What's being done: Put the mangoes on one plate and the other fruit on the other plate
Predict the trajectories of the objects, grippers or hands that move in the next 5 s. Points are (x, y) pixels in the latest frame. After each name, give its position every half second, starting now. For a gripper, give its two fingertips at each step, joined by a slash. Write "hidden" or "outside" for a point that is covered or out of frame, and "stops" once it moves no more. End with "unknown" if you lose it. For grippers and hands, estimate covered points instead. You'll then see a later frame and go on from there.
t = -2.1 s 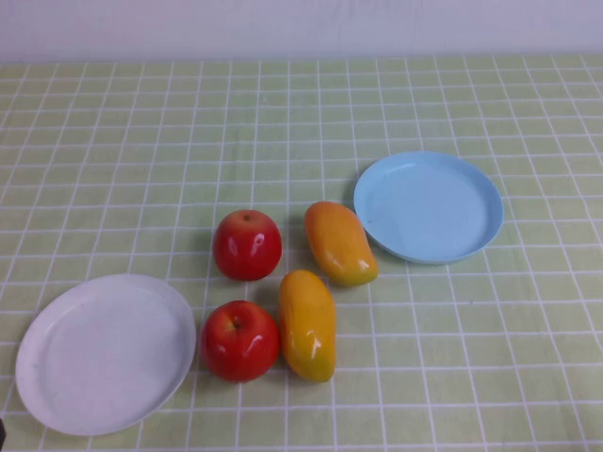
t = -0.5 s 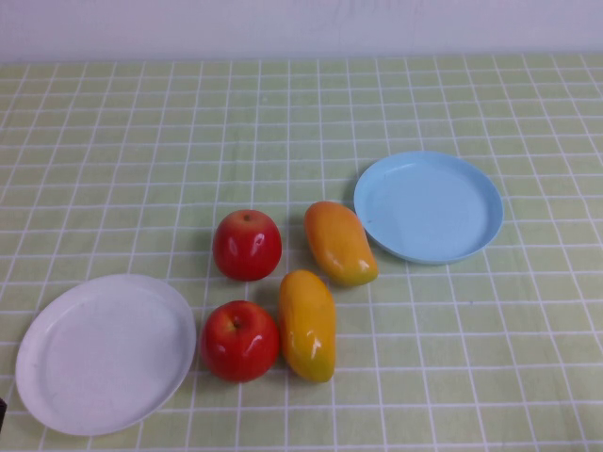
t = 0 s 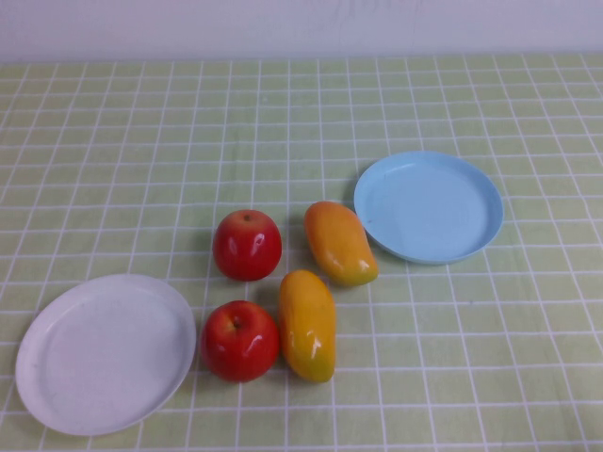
red apple: (239, 341) (239, 341) (239, 341) (239, 341) (240, 341) (242, 342) (243, 343) (244, 344) (233, 343) (172, 338) (111, 334)
white plate: (106, 354) (106, 354) (106, 354) (106, 354) (106, 354) (106, 354) (106, 354) (106, 354) (105, 354) (98, 353) (91, 352)
robot's left gripper: outside (10, 357)/(10, 357) (86, 347)/(86, 347) (220, 333)/(220, 333) (219, 297)/(259, 348) (209, 303)/(247, 355) (215, 306)/(253, 356) (224, 315)/(262, 362) (218, 319)/(251, 362) (170, 240)/(212, 283) (45, 316)/(100, 336)

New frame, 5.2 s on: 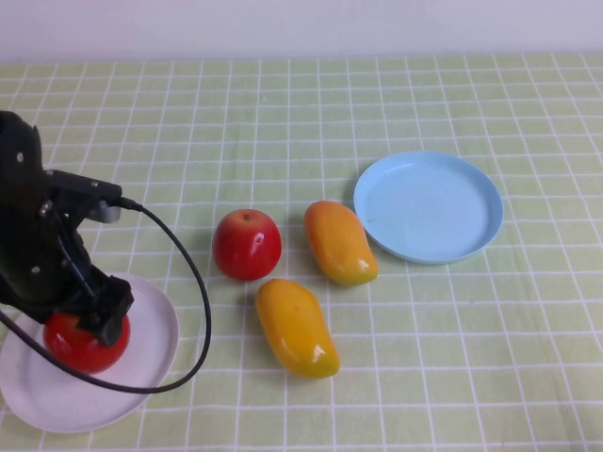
red apple: (87, 332) (81, 329) (78, 323) (80, 324) (80, 352) (75, 350) (78, 346) stops
robot's left gripper: (53, 318)/(106, 336) (43, 305)/(108, 323) (39, 305)/(106, 321) (40, 290)/(107, 311) (37, 290)/(105, 310) (103, 249)/(166, 259) (194, 223)/(246, 247) (230, 200)/(280, 219) (228, 211)/(276, 231) (231, 218)/(278, 237) (230, 221)/(277, 240)

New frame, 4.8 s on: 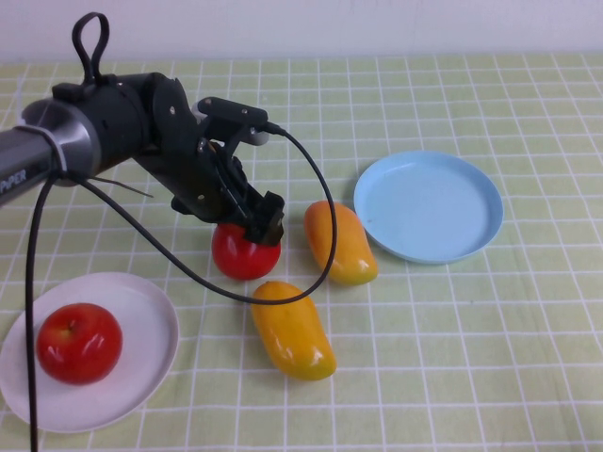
red apple: (79, 344) (77, 345) (77, 345) (77, 345) (44, 351) stops
red apple: (246, 245) (245, 247) (209, 226) (154, 319) (119, 331) (130, 339) (134, 342) stops
robot's left gripper: (230, 220)/(278, 239) (231, 223)/(274, 241) (191, 194)/(239, 217) (140, 284)/(188, 310) (107, 294)/(155, 324) (99, 293)/(155, 324) (124, 268)/(180, 300) (142, 239)/(144, 240) (40, 326)/(41, 327) (30, 261)/(31, 261) outside

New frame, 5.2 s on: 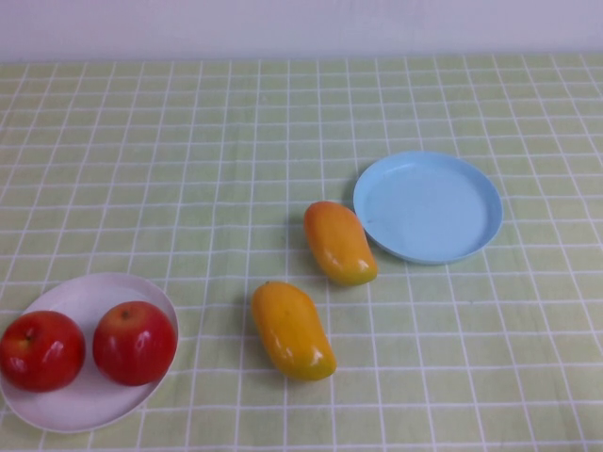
yellow mango: (293, 331) (293, 331) (293, 331) (293, 331) (293, 331) (293, 331) (293, 331) (293, 331) (293, 331) (292, 330) (292, 313)
robot's right gripper: outside outside outside outside outside outside outside (357, 319)/(365, 315) (259, 323)/(316, 295) (255, 343)/(310, 316) (268, 340)/(310, 316)

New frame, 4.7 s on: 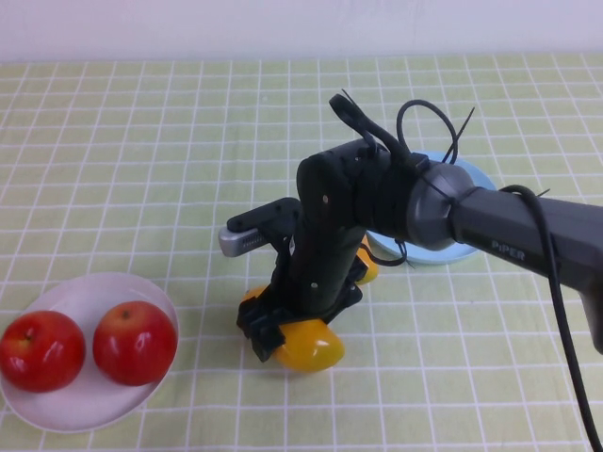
yellow mango: (292, 330) (291, 302) (367, 227) (410, 191) (408, 192) (407, 194) (406, 195) (406, 195) (406, 195) (406, 195) (400, 196)
orange mango: (340, 243) (340, 243) (340, 243) (340, 243) (340, 243) (340, 243) (334, 246) (349, 232) (401, 188) (454, 144) (467, 152)
robot's right gripper: (261, 352)/(314, 323) (266, 323)/(308, 298) (380, 186)/(428, 178) (383, 204)/(426, 203) (384, 187)/(439, 184) (308, 213)/(355, 192) (313, 257)/(355, 229) (312, 272)/(352, 245) (309, 263)/(345, 239) (395, 146)/(445, 139) (443, 188)/(491, 186)

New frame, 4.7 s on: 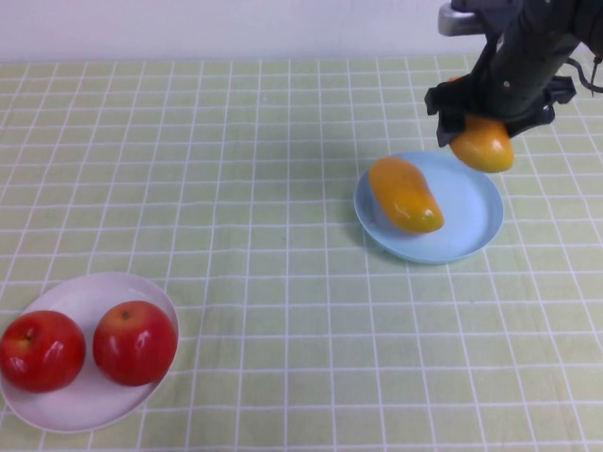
yellow mango: (406, 195) (396, 196) (389, 197) stops
orange mango: (475, 126) (461, 169) (452, 194) stops
robot's right gripper: (444, 141)/(495, 138) (433, 197)/(481, 195) (435, 156)/(489, 154) (535, 188)/(537, 188) outside outside outside outside stops

